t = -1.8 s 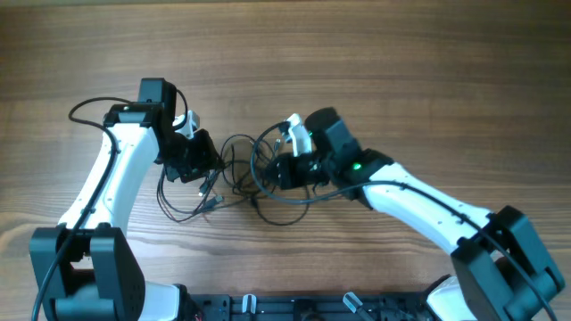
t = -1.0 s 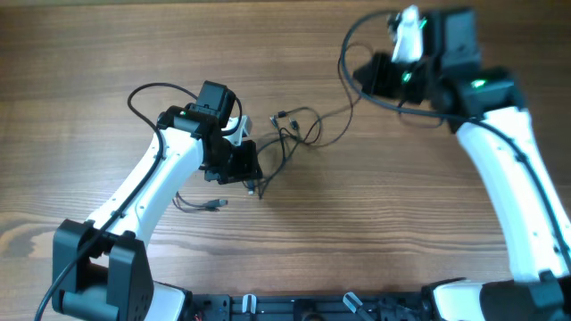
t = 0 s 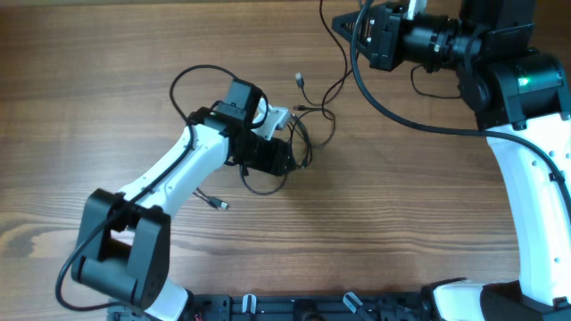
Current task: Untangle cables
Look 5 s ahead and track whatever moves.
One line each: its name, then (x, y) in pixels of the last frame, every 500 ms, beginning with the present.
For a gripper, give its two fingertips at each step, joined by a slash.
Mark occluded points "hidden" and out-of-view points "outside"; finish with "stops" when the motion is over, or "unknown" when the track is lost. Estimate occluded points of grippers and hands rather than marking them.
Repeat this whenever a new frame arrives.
black cable: (324, 84) (437, 56) (490, 90) (517, 128) (528, 140) (521, 151) (517, 157) stops
thin black cable: (284, 143) (258, 149) (247, 152) stops
black USB cable with silver plugs: (262, 164) (244, 165) (237, 165) stops
robot's left gripper: (274, 160)/(295, 166) (213, 170)/(213, 170) (209, 170)/(210, 170) (213, 170)/(213, 170) (213, 170)/(213, 170) (214, 171)/(214, 171) (215, 171)/(215, 171) (293, 160)/(300, 161) (193, 131)/(231, 128) (106, 174)/(134, 138) (106, 175)/(135, 139)
robot's right gripper: (334, 23)/(334, 23) (496, 7)/(496, 7) outside outside outside (534, 129)/(551, 147) (526, 125)/(554, 156) (437, 91)/(465, 112) (304, 115)/(337, 113) (212, 143)/(250, 133) (204, 154)/(237, 151)

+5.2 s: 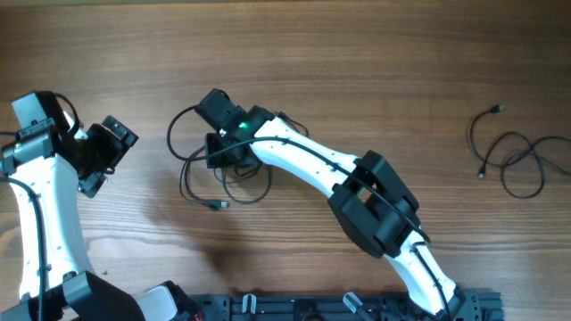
thin black cable: (247, 155) (246, 152) (300, 120) (307, 120) (306, 120) (304, 113) (292, 104) (296, 97) (393, 81) (505, 105) (516, 117)
black USB cable with silver plugs: (238, 167) (237, 165) (289, 140) (302, 144) (305, 147) (303, 145) (287, 142) (262, 145) (244, 159) (230, 154) (238, 156)
robot's left gripper: (106, 175)/(135, 139) (129, 165)/(160, 133) (223, 152)/(262, 140) (279, 152)/(303, 138) (256, 169)/(287, 156) (278, 142)/(302, 143) (292, 117)/(318, 118) (277, 135)/(277, 135) (196, 138)/(196, 138) (176, 141)/(176, 141) (217, 144)/(217, 144)
robot's right gripper: (208, 159)/(227, 159) (226, 127)/(227, 127) (297, 28)/(297, 28) (296, 29)/(297, 29) (305, 20)/(305, 20) (298, 17)/(299, 17) (275, 20)/(276, 20) (309, 7)/(309, 7) (513, 36)/(513, 36) (542, 35)/(543, 35) outside

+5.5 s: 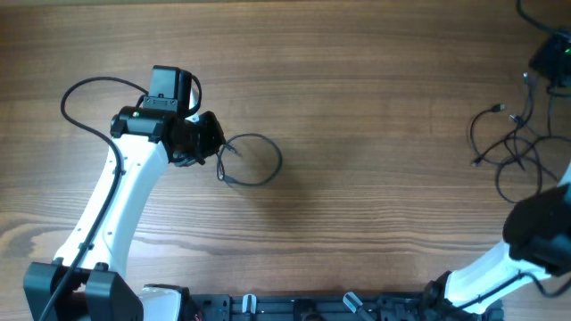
thin black cable: (528, 129) (497, 155) stops
black USB cable with silver plugs: (246, 159) (246, 159) (270, 158) (267, 155) (264, 151) (261, 146) (260, 143) (266, 143) (438, 70) (480, 87) (484, 105)
robot's left gripper: (218, 145)/(218, 144) (220, 140)/(220, 140) (266, 127)/(295, 123) (147, 163)/(183, 136) (139, 167)/(174, 138) (140, 168)/(175, 139) stops
robot's right gripper: (545, 66)/(545, 67) (513, 68)/(548, 99) (426, 70)/(462, 92) (296, 147)/(335, 144) (256, 162)/(285, 184) (259, 156)/(276, 172) (287, 148)/(291, 153) (306, 154)/(307, 154) outside outside (549, 54)/outside

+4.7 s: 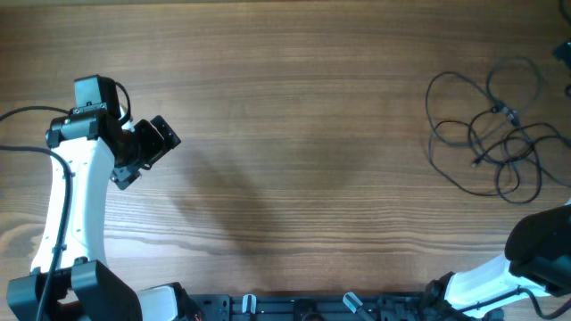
robot's left gripper: (141, 172)/(176, 143) (162, 142)/(198, 118) (186, 166)/(231, 158) (173, 180)/(219, 171) (161, 189)/(208, 181) (161, 189)/(208, 182) (161, 190)/(208, 182) (161, 190)/(209, 182) (161, 190)/(209, 182) (160, 193)/(207, 186) (166, 159)/(210, 165)
robot's right gripper: (569, 49)/outside (478, 45)/(512, 73) (369, 107)/(414, 107) (393, 157)/(442, 153) (402, 171)/(454, 165) (411, 175)/(465, 167) (411, 162)/(467, 150) (395, 169)/(444, 160) stops

